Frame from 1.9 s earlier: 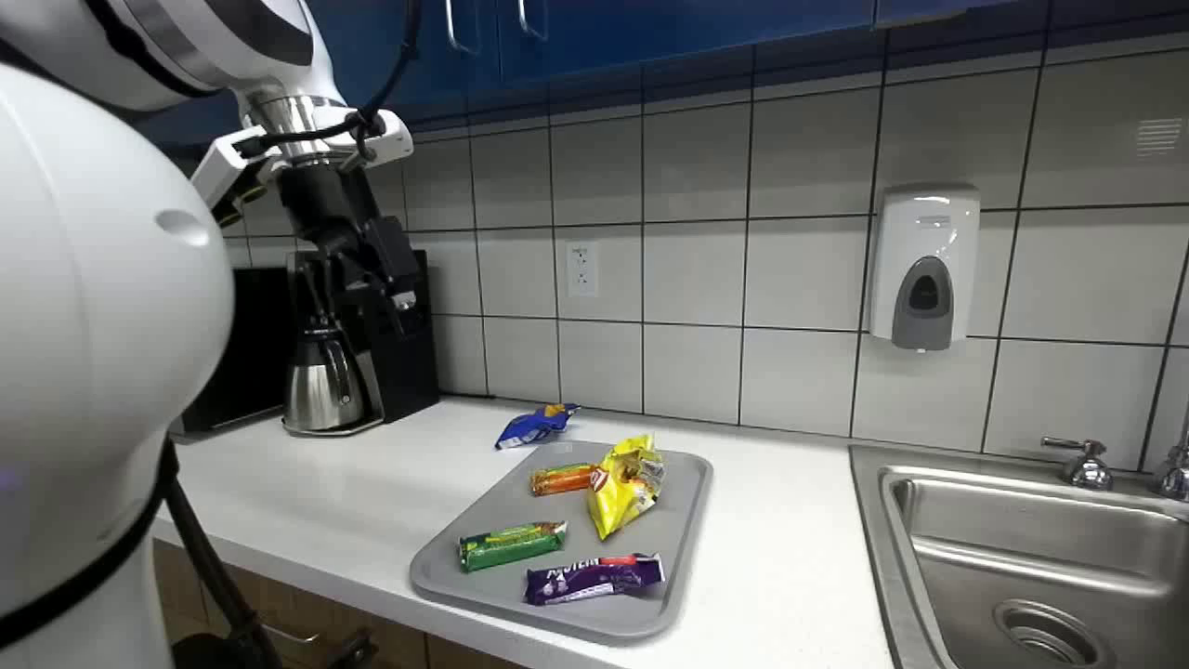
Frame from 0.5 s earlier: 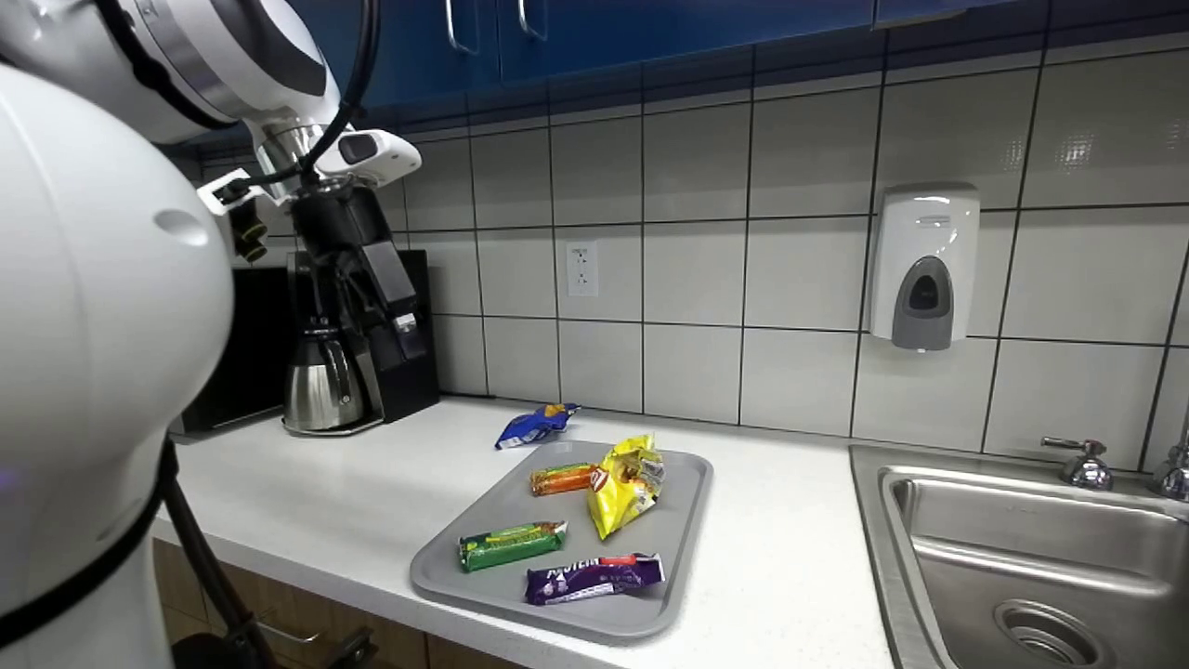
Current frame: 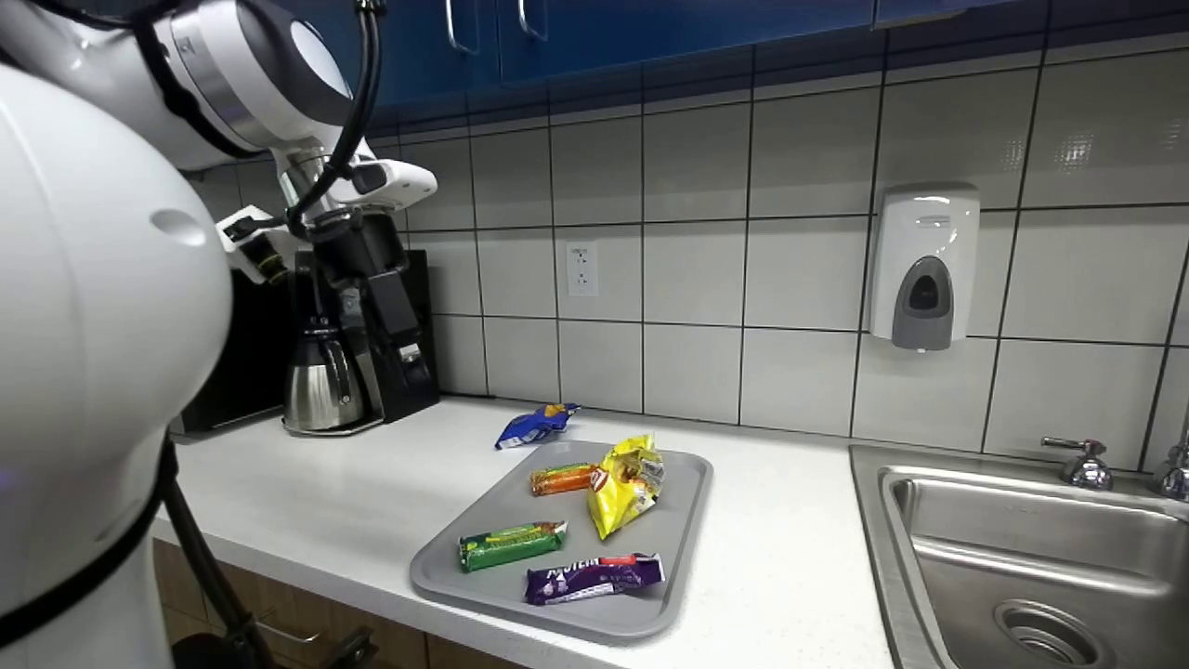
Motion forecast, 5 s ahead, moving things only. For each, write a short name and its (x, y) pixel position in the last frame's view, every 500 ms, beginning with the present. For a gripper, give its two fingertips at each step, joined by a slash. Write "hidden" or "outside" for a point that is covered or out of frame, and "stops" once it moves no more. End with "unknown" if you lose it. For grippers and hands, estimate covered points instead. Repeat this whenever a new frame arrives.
gripper: (426, 383)/(408, 386) (438, 399)/(424, 392) (465, 417)/(449, 403) (484, 436)/(467, 418) (485, 456)/(469, 436) (485, 467)/(476, 445) (480, 492)/(478, 467) (489, 520)/(489, 491) (493, 538)/(492, 506) (505, 538)/(502, 507) (505, 549)/(503, 516)

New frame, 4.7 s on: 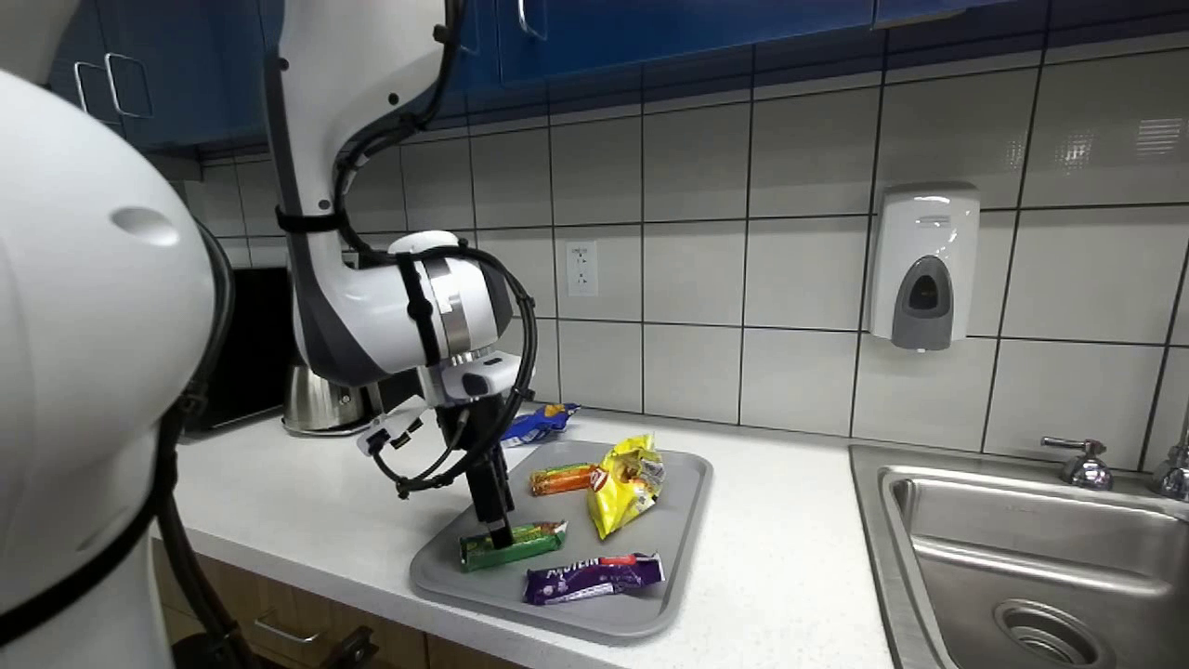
green snack bar: (513, 544) (513, 544) (513, 543) (510, 529) (508, 514) (500, 497) (472, 474) (448, 464) (431, 459) (414, 454) (398, 453)
gripper: (506, 543)/(503, 512) (504, 554)/(503, 520) (507, 559)/(507, 528) (511, 550)/(512, 532) (511, 539)/(511, 522) (496, 510)/(495, 494) (469, 489)/(466, 473) (446, 474)/(442, 460) (428, 461)/(422, 448) (412, 461)/(405, 449) (398, 464)/(389, 452)

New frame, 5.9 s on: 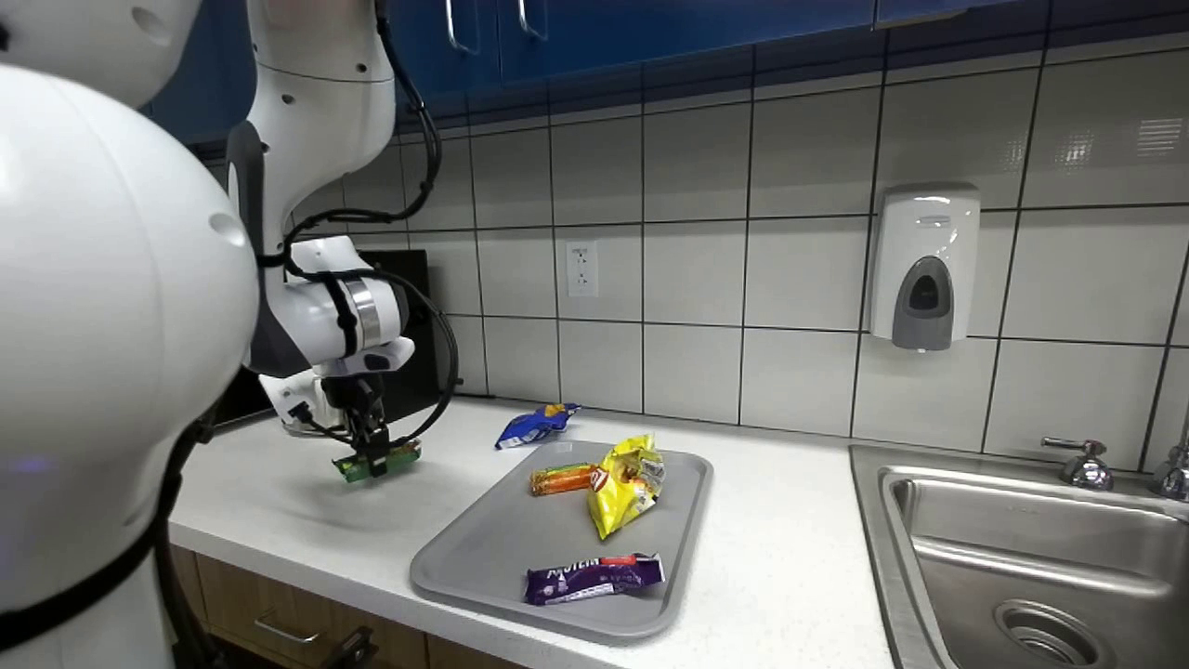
gripper: (380, 471)/(369, 461) (378, 476)/(366, 466) (379, 479)/(365, 469) (386, 475)/(360, 455) (394, 466)/(368, 446) (408, 457)/(382, 438) (428, 455)/(403, 436) (456, 455)/(431, 436) (488, 457)/(465, 438) (521, 465)/(500, 445) (540, 469)/(518, 448)

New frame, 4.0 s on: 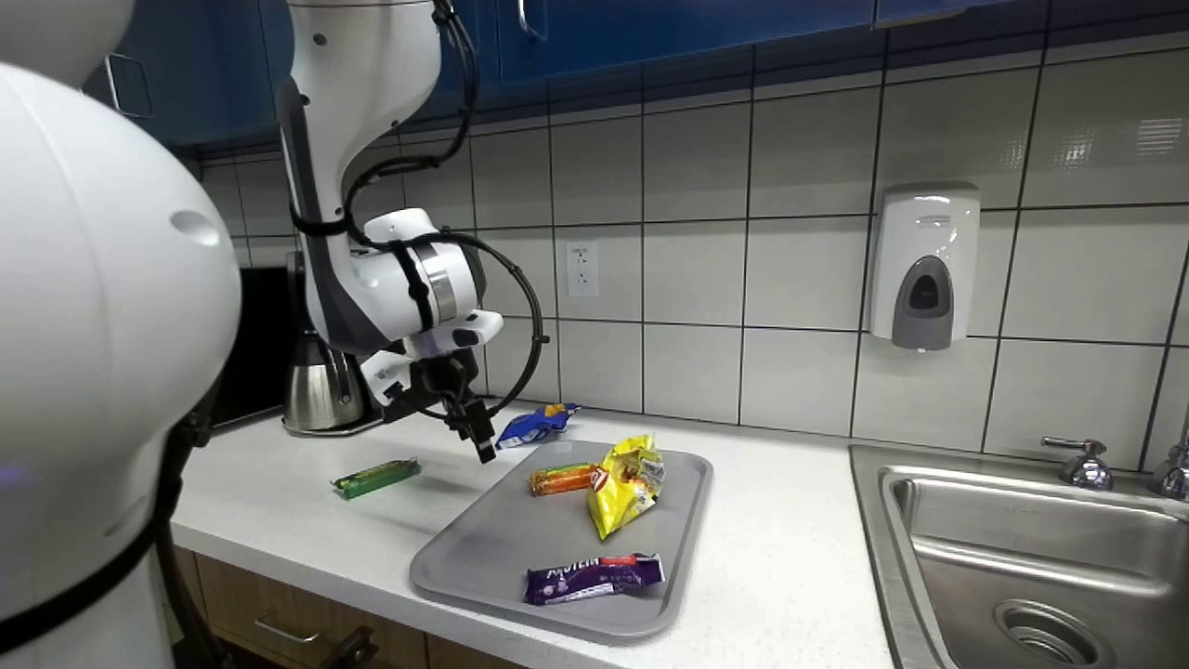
orange snack bar: (567, 479) (567, 479) (567, 479) (567, 479) (567, 479) (567, 479) (567, 479) (565, 477) (565, 473) (558, 459) (537, 448)
gripper: (488, 457)/(465, 438) (521, 465)/(500, 445) (540, 469)/(518, 448) (550, 473)/(529, 452) (563, 476)/(542, 455) (568, 483)/(547, 462) (573, 485)/(552, 464) (570, 485)/(559, 474) (569, 482)/(560, 473) (563, 468)/(553, 459) (541, 454)/(531, 445)

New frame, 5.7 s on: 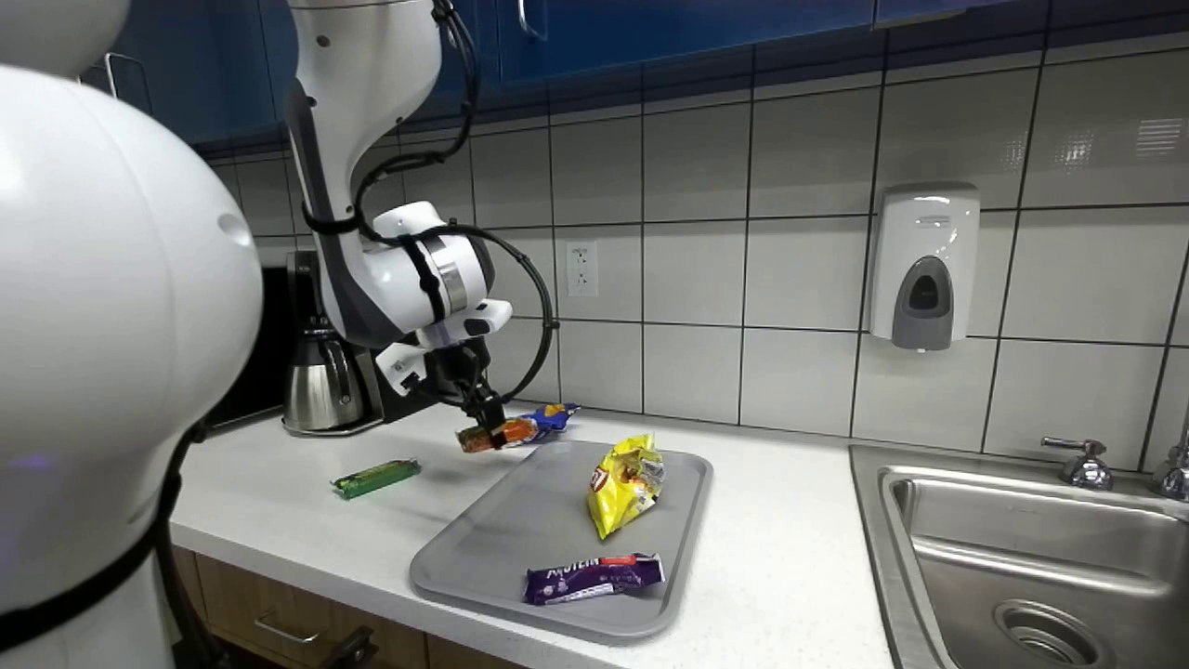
orange snack bar: (498, 435) (479, 440) (460, 445) (451, 453) (451, 463) (451, 471) stops
gripper: (500, 443)/(489, 435) (482, 447)/(471, 440) (465, 453)/(453, 447) (457, 461)/(445, 456) (455, 470)/(443, 465) (456, 478)/(445, 473) (457, 479)/(446, 474) (462, 476)/(440, 465) (469, 465)/(445, 454) (480, 446)/(457, 434) (489, 438)/(466, 426)

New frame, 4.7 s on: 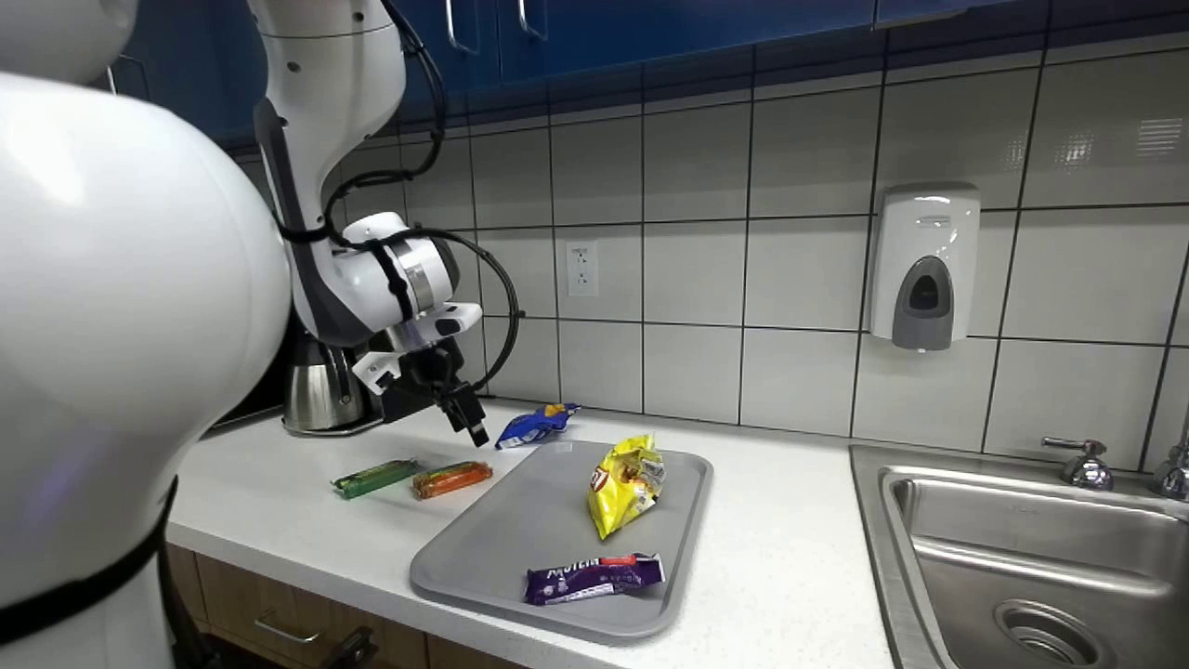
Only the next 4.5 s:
gripper: (483, 441)/(460, 430) (493, 438)/(470, 426) (517, 452)/(493, 439) (553, 463)/(524, 452) (573, 472)/(544, 459) (573, 480)/(545, 465) (570, 477)/(547, 461) (569, 490)/(551, 474) (585, 508)/(570, 490) (595, 519)/(582, 498)

